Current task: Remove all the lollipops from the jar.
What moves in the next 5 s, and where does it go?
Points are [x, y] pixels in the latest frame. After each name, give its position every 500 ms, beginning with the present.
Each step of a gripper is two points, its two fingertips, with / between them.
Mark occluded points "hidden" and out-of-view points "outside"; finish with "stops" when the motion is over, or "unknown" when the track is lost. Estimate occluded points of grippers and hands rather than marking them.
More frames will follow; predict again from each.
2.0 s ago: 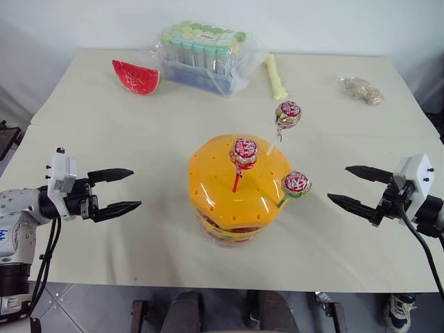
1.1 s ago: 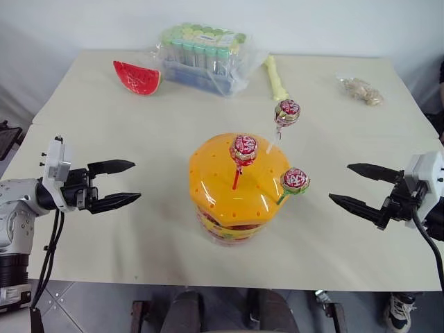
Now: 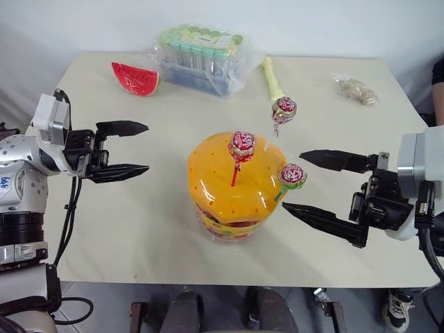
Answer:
green-stick lollipop: [290, 180] [292, 180] [301, 175] [364, 142] [374, 179] [365, 196] [352, 204] [352, 203] [353, 203] [354, 203] [350, 199]
white-stick lollipop: [282, 115] [284, 115] [281, 116] [281, 117] [278, 116] [280, 116] [280, 116] [277, 115] [278, 115] [279, 115] [271, 115]
left gripper: [148, 128]/[149, 167] [148, 129]/[149, 167] [151, 126]/[152, 165] [151, 131]/[147, 173] [154, 145]/[139, 199] [148, 149]/[127, 210] [145, 146]/[126, 205] [137, 148]/[126, 196] [136, 146]/[126, 191] stops
right gripper: [299, 155]/[282, 204] [273, 170]/[267, 215] [276, 173]/[273, 188] [340, 143]/[338, 149] [362, 181]/[359, 184] [357, 196]/[355, 198] [374, 198]/[347, 210] [352, 156]/[330, 189] [312, 143]/[298, 189] [275, 141]/[271, 197] [260, 125]/[256, 175]

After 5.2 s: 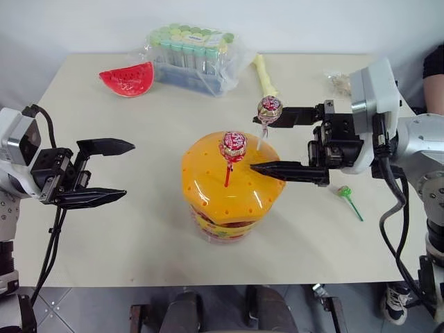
white-stick lollipop: [268, 114] [305, 94] [366, 61] [405, 165] [395, 175] [367, 187] [359, 194] stops
red-stick lollipop: [232, 153] [237, 153] [244, 153] [238, 151] [236, 151] [236, 151] [236, 151] [236, 151] [235, 150] [231, 149] [255, 75]
left gripper: [135, 146]/[127, 191] [133, 145]/[125, 191] [131, 142]/[123, 190] [135, 148]/[126, 194] [136, 168]/[121, 217] [135, 168]/[119, 220] [142, 152]/[129, 200] [146, 141]/[135, 185] [142, 142]/[131, 189] [131, 150]/[117, 206] [131, 152]/[116, 210]
right gripper: [253, 119]/[250, 166] [283, 105]/[281, 125] [341, 73]/[339, 78] [390, 169]/[389, 172] [384, 178]/[382, 180] [388, 176]/[367, 180] [332, 160]/[318, 191] [271, 146]/[269, 203] [233, 145]/[236, 204] [220, 161]/[221, 170] [237, 95]/[237, 102]

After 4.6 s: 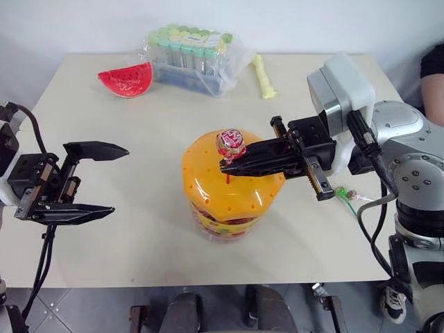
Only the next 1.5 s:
red-stick lollipop: [230, 150] [262, 56] [343, 109] [329, 148]
left gripper: [130, 153]/[115, 209] [131, 152]/[116, 210] [135, 150]/[120, 206] [137, 160]/[125, 212]
right gripper: [219, 163]/[221, 169] [241, 78]/[241, 85] [337, 117]/[335, 119] [332, 151]/[326, 155]

